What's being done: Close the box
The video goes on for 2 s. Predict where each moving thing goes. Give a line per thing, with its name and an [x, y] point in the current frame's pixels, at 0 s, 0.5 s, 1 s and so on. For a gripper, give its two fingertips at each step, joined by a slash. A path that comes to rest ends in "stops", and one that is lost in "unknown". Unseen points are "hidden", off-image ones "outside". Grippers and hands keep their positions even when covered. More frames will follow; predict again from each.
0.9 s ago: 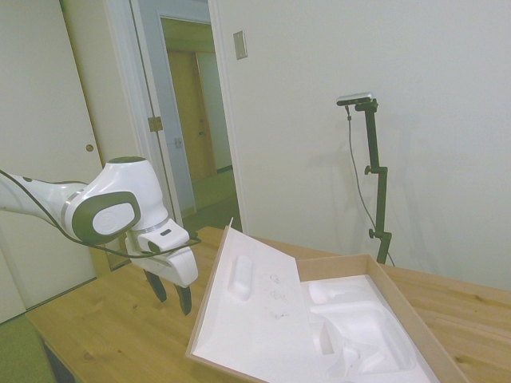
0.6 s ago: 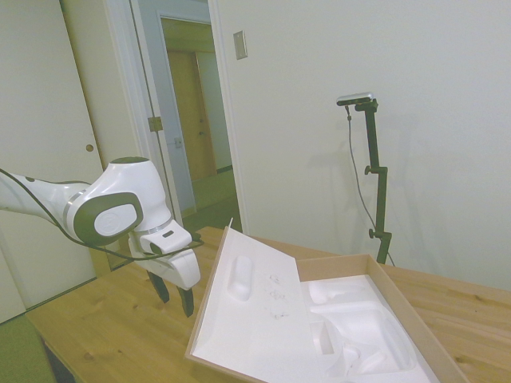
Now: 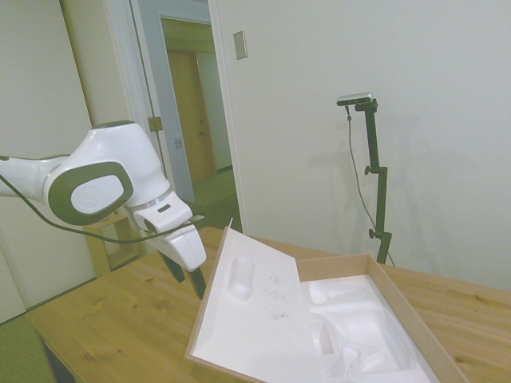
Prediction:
brown cardboard box with hinged lid: [319, 322] [335, 317] [359, 318] [363, 316] [374, 322]
gripper: [204, 297]/[184, 282] [232, 276]/[211, 257] [276, 269]/[250, 243] [309, 271]/[283, 241] [303, 280]/[279, 249]

